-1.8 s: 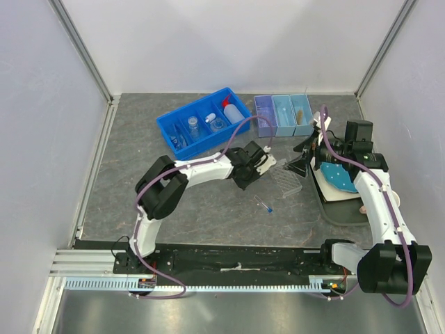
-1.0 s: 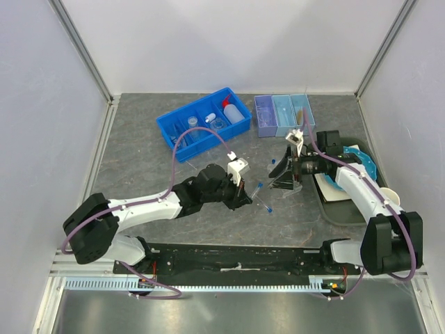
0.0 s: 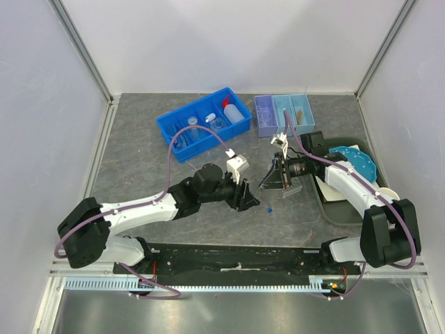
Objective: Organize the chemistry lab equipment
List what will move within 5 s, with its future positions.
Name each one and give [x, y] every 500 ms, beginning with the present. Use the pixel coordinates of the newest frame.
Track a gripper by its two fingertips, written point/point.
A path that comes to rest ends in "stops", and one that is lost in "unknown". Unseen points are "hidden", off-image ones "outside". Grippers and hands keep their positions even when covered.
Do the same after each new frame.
blue-capped test tube: [261, 187] [281, 164] [283, 159] [283, 159] [283, 160] [282, 161] [282, 161] hidden [282, 161] [282, 161] hidden
blue-capped test tube: [263, 204] [263, 204] [263, 204] [263, 204] [263, 204] [263, 204] [263, 204] [263, 204] [263, 204] [261, 204] [255, 209]
robot's left gripper: [252, 195]/[259, 202] [208, 169]/[226, 184] [194, 179]/[211, 196] [193, 181]/[210, 199] [193, 182]/[210, 200] [192, 181]/[210, 199] [187, 176]/[207, 192] [191, 206]/[207, 208] [191, 208]/[207, 207] [203, 208]/[215, 208] [221, 211]/[229, 209]
robot's right gripper: [259, 187]/[259, 186] [279, 165]/[280, 165] [285, 151]/[286, 150] [281, 157]/[282, 156] [280, 160]/[281, 159] [280, 162]/[288, 154] [276, 173]/[286, 156] [258, 203]/[263, 186] [264, 205]/[266, 194] [263, 204]/[264, 203] [253, 211]/[253, 209]

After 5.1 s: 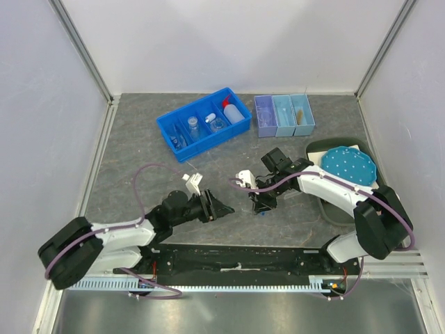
blue-capped test tube: [253, 212] [253, 214] [252, 213] [244, 212] [244, 198] [248, 191] [249, 191] [249, 192] [248, 190] [270, 167] [287, 161]
robot's left gripper: [227, 211]/[234, 209] [243, 212]/[246, 210] [247, 213]/[249, 212] [241, 210]/[241, 210] [235, 199]/[235, 199] [241, 193]/[241, 193] [242, 191]/[242, 191] [240, 192]/[240, 192] [238, 193]/[240, 193] [196, 171]/[212, 175] [181, 181]/[202, 191]
robot's right gripper: [253, 212]/[253, 211] [253, 214]/[253, 213] [253, 214]/[253, 213] [256, 212]/[255, 198] [255, 206]/[250, 187] [254, 204]/[249, 189] [251, 197]/[250, 195] [252, 196]/[251, 193] [252, 195]/[252, 193] [275, 168]/[276, 166] [295, 161]/[296, 159]

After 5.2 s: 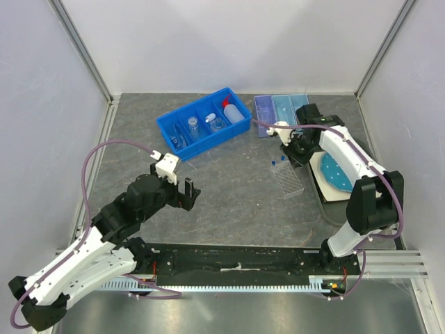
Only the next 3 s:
blue-capped test tube: [291, 161] [283, 169] [281, 169] stops
robot's left gripper: [178, 180]/[199, 189] [175, 180]/[196, 190] [175, 181]/[196, 190] [174, 181]/[196, 190] [174, 181]/[196, 190] [173, 180]/[195, 190] [166, 137]/[190, 142]
robot's right gripper: [293, 166]/[294, 165] [288, 172]/[289, 170] [286, 171]/[287, 169] [283, 170]/[284, 168] [280, 170]/[283, 163] [290, 158]/[296, 148] [329, 113]/[360, 109]

